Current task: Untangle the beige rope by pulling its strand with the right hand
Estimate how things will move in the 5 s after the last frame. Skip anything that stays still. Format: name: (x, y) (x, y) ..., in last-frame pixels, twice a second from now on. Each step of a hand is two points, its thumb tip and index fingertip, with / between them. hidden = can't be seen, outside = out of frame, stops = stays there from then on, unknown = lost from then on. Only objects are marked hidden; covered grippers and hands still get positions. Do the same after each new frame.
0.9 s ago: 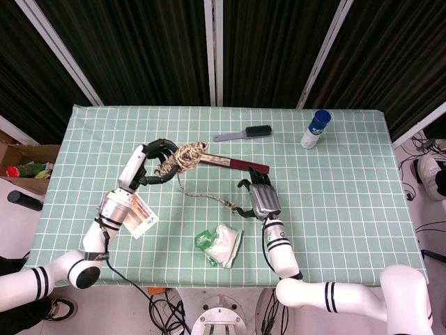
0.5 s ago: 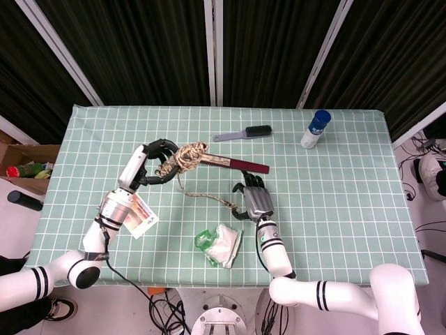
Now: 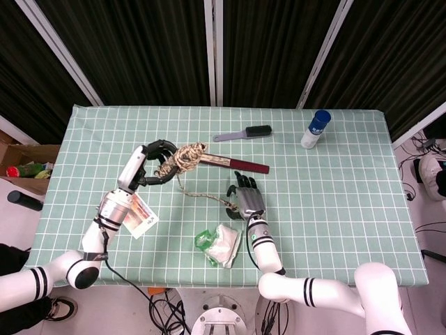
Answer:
beige rope bundle: (186, 163) (184, 163) (183, 163) (181, 160) (177, 153) (188, 158) (216, 189) (228, 207) (226, 206) (200, 177) (185, 155)
left robot hand: (176, 168)/(176, 151) (174, 169)/(174, 151) (173, 169)/(173, 151) (170, 166)/(171, 149) (165, 159)/(165, 142) (178, 165)/(178, 147) (209, 197)/(211, 179) (221, 217)/(225, 199) (211, 217)/(220, 195) (187, 187)/(194, 162) (172, 165)/(174, 142)
right robot hand: (228, 209)/(229, 195) (228, 208)/(229, 200) (229, 207)/(230, 202) (232, 201)/(233, 196) (241, 194)/(242, 189) (243, 185)/(244, 179) (219, 163)/(220, 157) (211, 142)/(212, 135) (251, 139)/(253, 132) (286, 164)/(287, 158) (303, 189)/(303, 184)

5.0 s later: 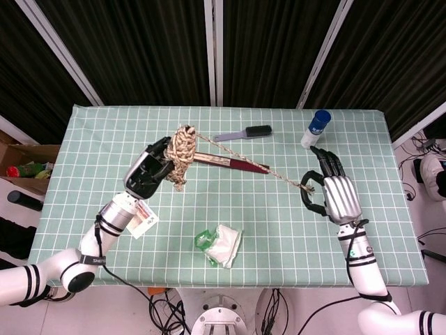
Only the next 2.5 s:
beige rope bundle: (185, 155) (190, 155) (197, 157) (208, 177) (212, 195) (219, 191)
left robot hand: (172, 165)/(174, 142) (178, 163)/(178, 144) (188, 169)/(186, 152) (200, 198)/(196, 178) (206, 208)/(202, 187) (205, 205)/(212, 180)
right robot hand: (303, 189)/(303, 184) (288, 206)/(288, 200) (230, 212)/(228, 205) (185, 182)/(183, 176) (192, 154)/(190, 146) (213, 145)/(214, 139)

